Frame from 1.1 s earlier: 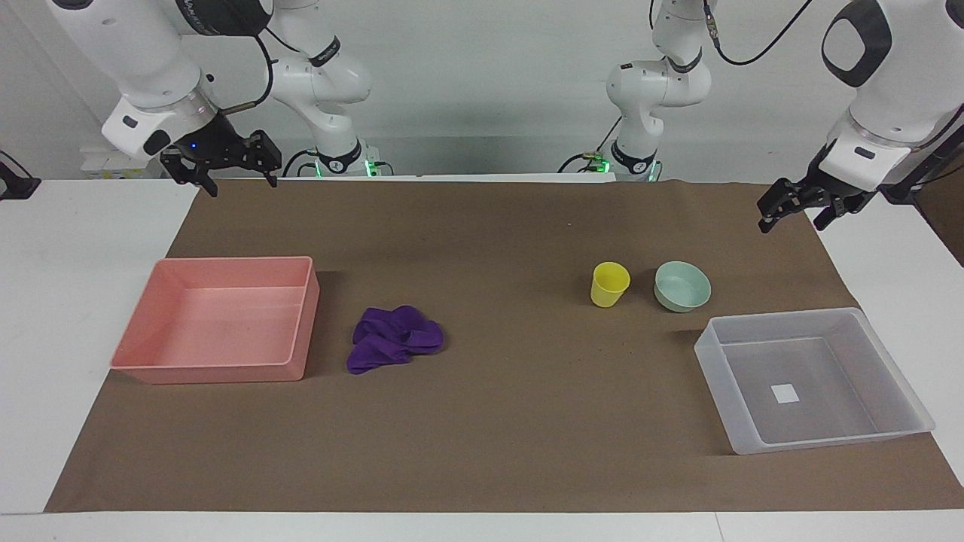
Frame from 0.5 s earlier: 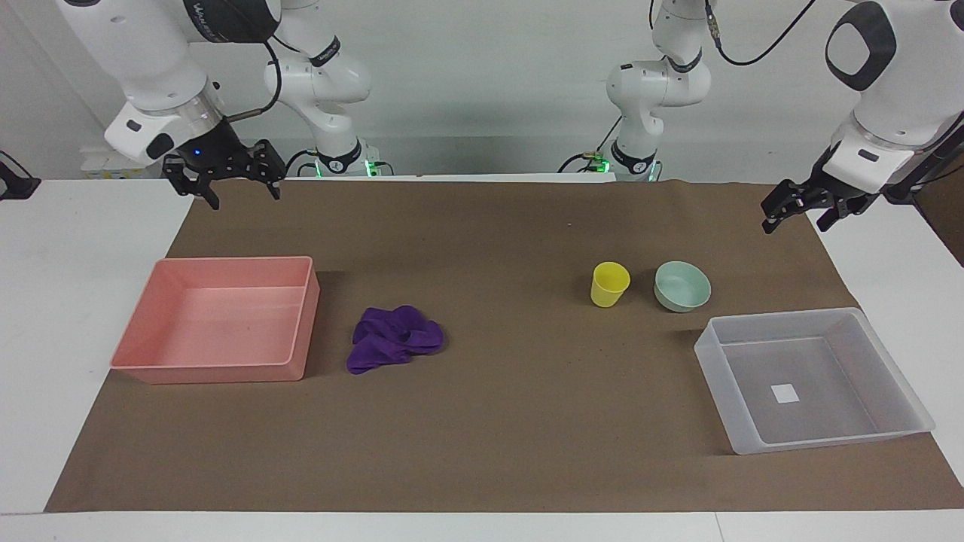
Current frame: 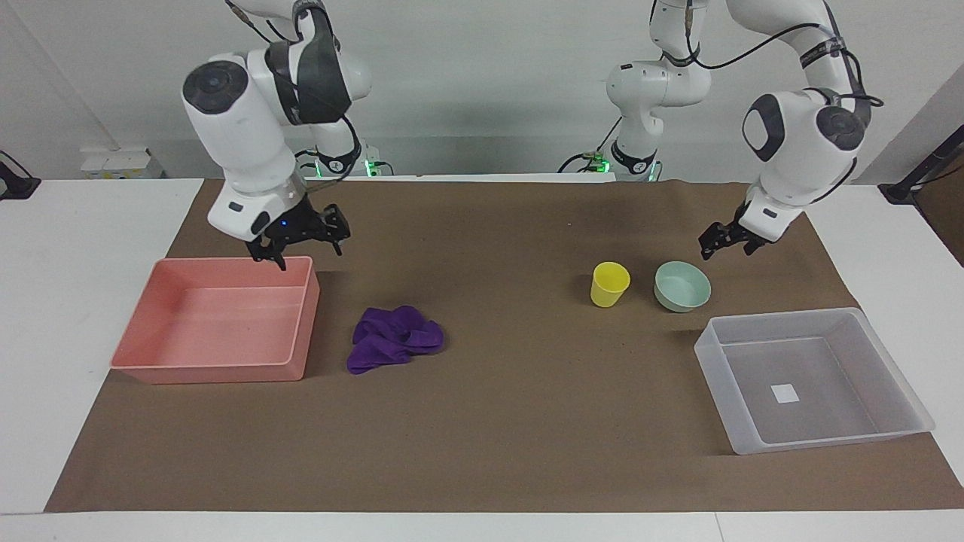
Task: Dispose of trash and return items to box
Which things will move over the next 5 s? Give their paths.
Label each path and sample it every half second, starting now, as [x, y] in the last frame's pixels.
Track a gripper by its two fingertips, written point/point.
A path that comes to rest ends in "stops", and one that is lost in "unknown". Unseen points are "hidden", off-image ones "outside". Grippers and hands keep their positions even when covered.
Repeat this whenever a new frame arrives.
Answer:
purple cloth: [393, 337] [393, 337] [394, 341] [393, 342] [381, 333] [356, 312] [292, 283] [244, 282] [242, 303] [250, 318] [250, 318]
pale green bowl: [682, 286] [683, 277] [677, 275] [687, 273] [723, 293] [783, 369] [785, 395] stops
robot's left gripper: [708, 257]/[747, 252] [679, 273]/[704, 268] [692, 278]/[698, 277] [709, 273]/[711, 273] [748, 256]/[750, 255] [832, 350]/[833, 349] [802, 386]/[804, 385] [809, 364]/[834, 350] [671, 276]/[708, 268] [617, 278]/[645, 273] [630, 280]/[631, 280]
robot's right gripper: [286, 265]/[337, 252] [354, 319]/[398, 304] [368, 354]/[409, 339] [384, 354]/[397, 349] [386, 349]/[388, 348] [369, 314]/[372, 313] [292, 264]/[296, 263] [220, 271]/[224, 270] [239, 300]/[244, 300] [223, 297]/[264, 290] [238, 266]/[288, 257]

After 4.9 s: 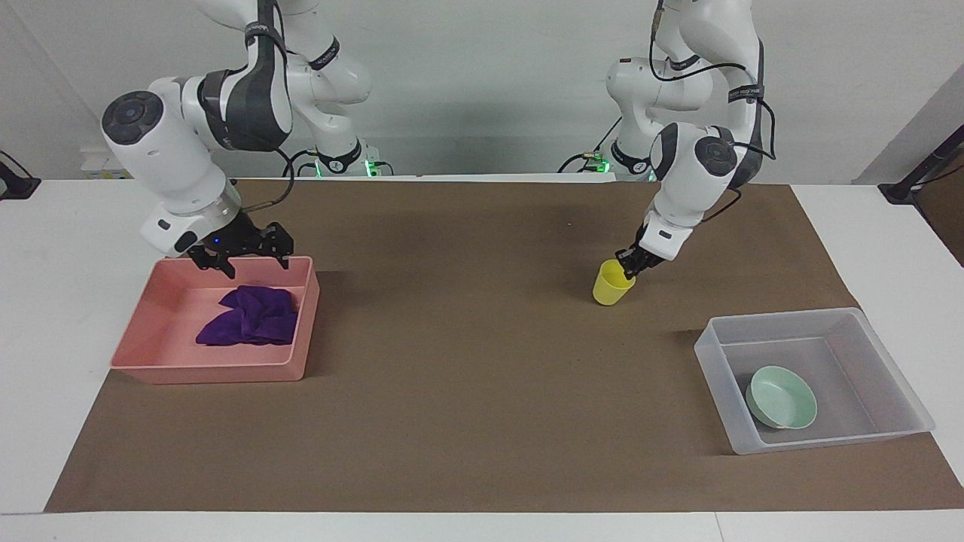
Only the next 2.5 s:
yellow cup: [613, 282] [675, 307] [823, 379] [797, 401] stops
robot's left gripper: [628, 279]/[631, 278] [692, 290]/[693, 289] [845, 373]/[846, 372] [809, 386]/[810, 385] [809, 361]/[831, 345] [762, 245]/[806, 238]
robot's right gripper: [236, 273]/[285, 265] [236, 233]/[288, 226] [234, 199]/[287, 193] stops

